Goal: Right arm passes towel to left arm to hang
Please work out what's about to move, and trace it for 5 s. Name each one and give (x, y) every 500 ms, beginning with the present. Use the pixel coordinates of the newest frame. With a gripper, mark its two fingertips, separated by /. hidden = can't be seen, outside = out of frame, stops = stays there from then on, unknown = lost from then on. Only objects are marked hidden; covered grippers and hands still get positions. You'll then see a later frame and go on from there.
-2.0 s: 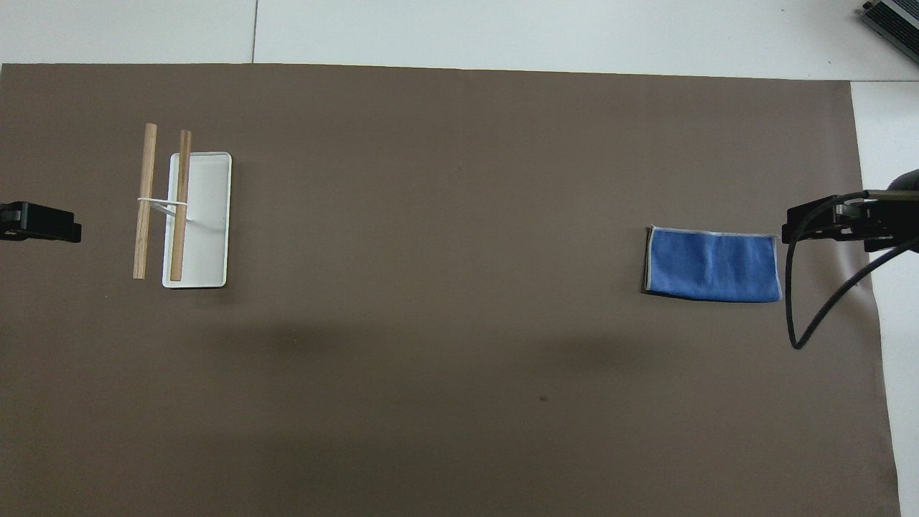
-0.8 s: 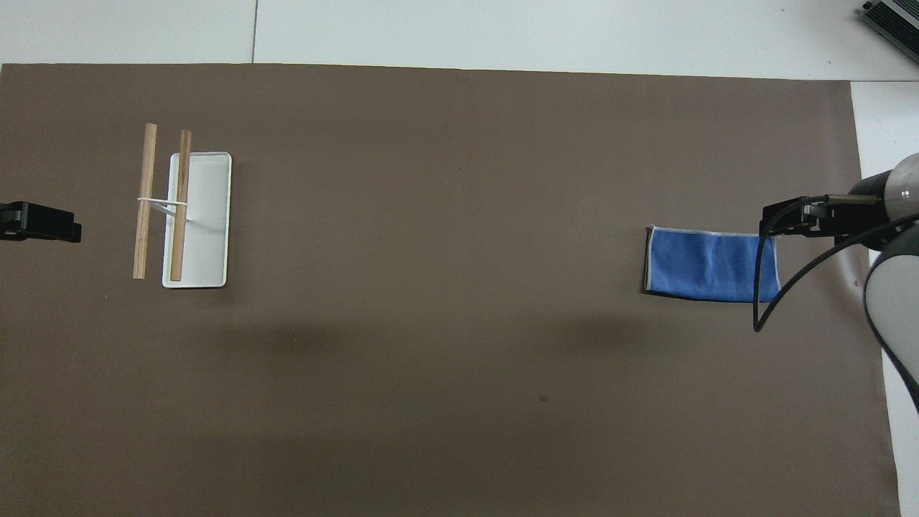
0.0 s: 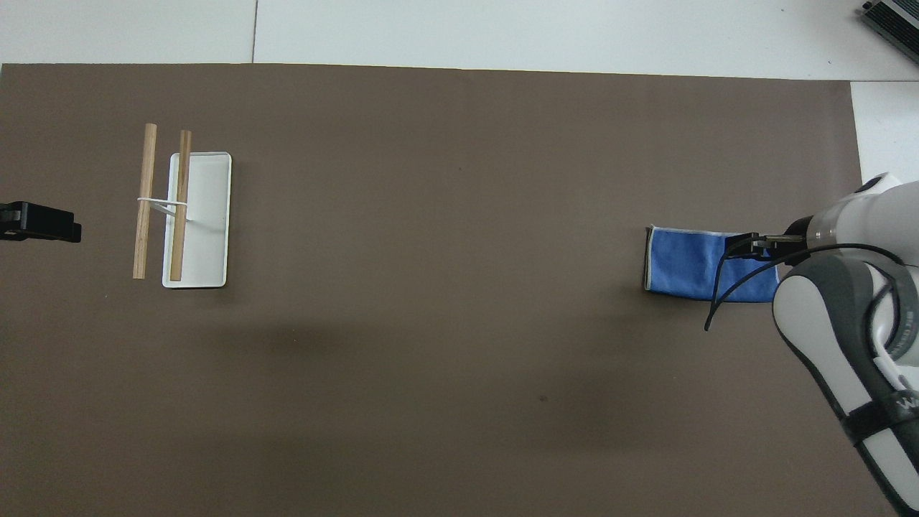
blue towel: (712, 264) (712, 264) (712, 264) (712, 264) (712, 264) (711, 262) (722, 256) (695, 244) (627, 236) (547, 238) (479, 241)
robot's right gripper: (786, 262)/(729, 256) (762, 260)/(710, 254) (752, 262)/(702, 257) (745, 269)/(696, 264) (742, 267)/(695, 263) (724, 264)/(713, 263) (736, 259)/(734, 258) (721, 243)/(718, 242) (655, 232)/(652, 232) (567, 235)/(565, 234) (507, 235)/(505, 233)

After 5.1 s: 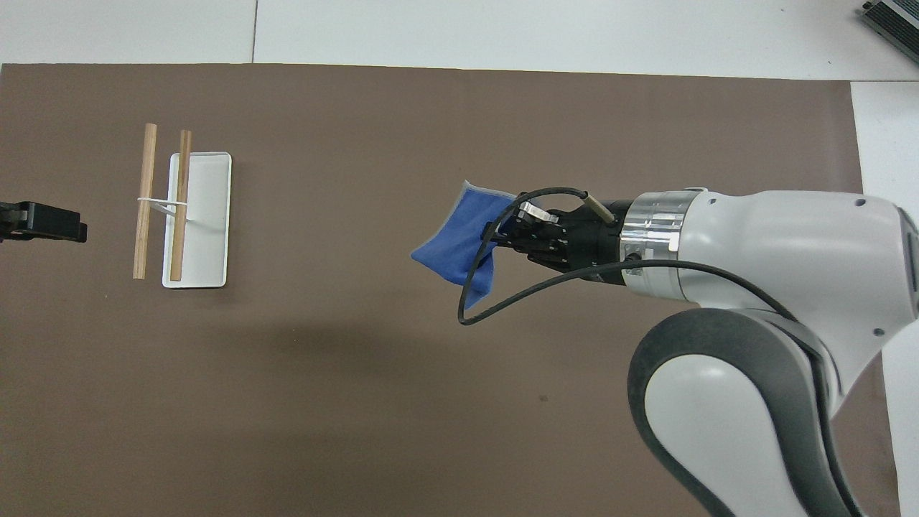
blue towel: (467, 241) (435, 238) (431, 241) (431, 241) (431, 241) (431, 241) (431, 241) (431, 241) (433, 242) (413, 246) (352, 250)
robot's left gripper: (78, 232)/outside (111, 198)/(51, 224) (190, 178)/(150, 224) (310, 170)/(285, 231) (369, 192)/(346, 254) (391, 206)/(375, 273) (390, 199)/(381, 269) (399, 207)/(394, 263) (401, 237)/(400, 248) (400, 242)/(400, 244) (347, 213)/(346, 215)
robot's right gripper: (491, 234)/(489, 232) (459, 232)/(457, 229) (454, 234)/(452, 232) (454, 234)/(452, 232) (455, 234)/(453, 232) (455, 235)/(453, 233) (456, 235)/(454, 233) (456, 235)/(454, 233) (456, 235)/(454, 233) (459, 239)/(451, 230) (574, 264)/(527, 229)

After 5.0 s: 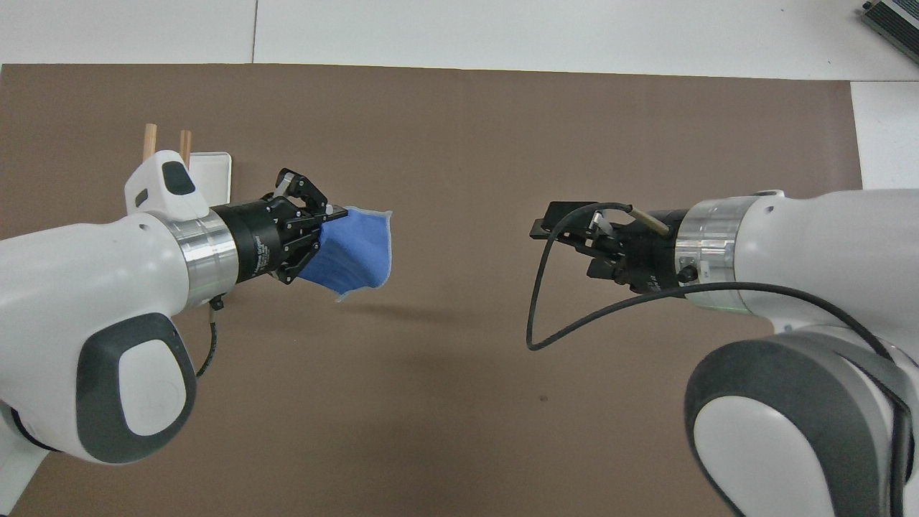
blue towel: (349, 250) (239, 220) (177, 223) (173, 223) (200, 207) (206, 195) (175, 191) (132, 193) (153, 198) (165, 194) (168, 195)
robot's left gripper: (340, 210)/(340, 212) (198, 179)/(198, 181) (130, 197)/(131, 198) (128, 183)/(129, 185) (163, 160)/(164, 162) (179, 153)/(180, 154) (113, 163)/(114, 164) (37, 182)/(38, 184) (80, 205)/(81, 207) (101, 214)/(102, 215) (105, 221)/(106, 223)
robot's right gripper: (583, 266)/(533, 230) (709, 267)/(643, 241) (760, 254)/(687, 240) (778, 236)/(702, 223) (787, 225)/(709, 217) (794, 222)/(716, 213) (803, 236)/(725, 226) (814, 245)/(734, 234) (822, 238)/(740, 228) (856, 242)/(775, 234) (856, 242)/(774, 238)

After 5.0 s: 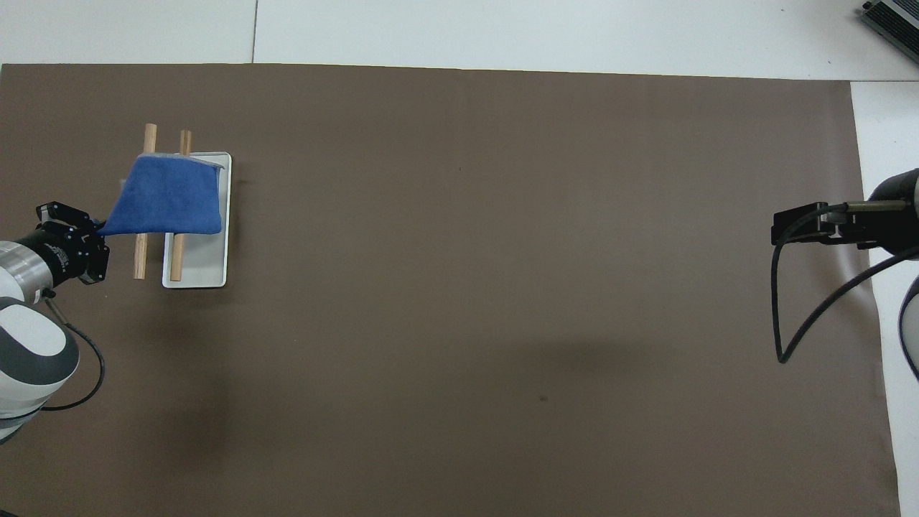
robot's left gripper: (105, 221)/(106, 223) (87, 203)/(111, 242) (67, 203)/(92, 249) (68, 200)/(83, 249) (56, 178)/(52, 231) (44, 159)/(14, 211) (92, 158)/(40, 200) (108, 186)/(40, 211) (101, 193)/(28, 212) (98, 196)/(18, 206) (107, 182)/(25, 188)
robot's right gripper: (856, 242)/(774, 238) (857, 244)/(775, 243) (857, 249)/(776, 250) (851, 251)/(771, 252) (862, 254)/(781, 255) (867, 255)/(785, 255) (869, 256)/(788, 255) (869, 256)/(788, 255) (869, 256)/(788, 255) (869, 256)/(788, 255) (861, 267)/(780, 268)

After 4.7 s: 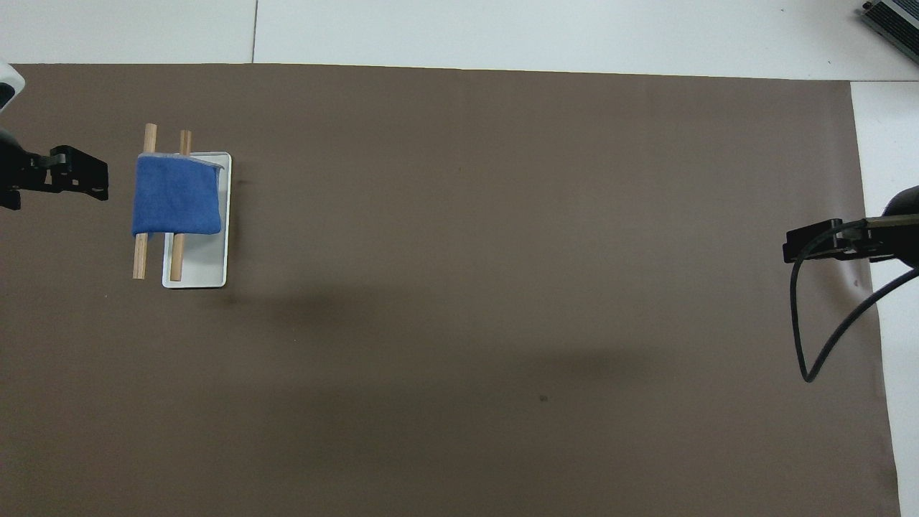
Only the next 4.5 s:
robot's left gripper: (99, 191)/(17, 199) (110, 180)/(27, 185) (104, 178)/(21, 184) (98, 179)/(14, 185) (74, 179)/outside (75, 179)/outside (84, 180)/outside (92, 181)/(6, 187) stops

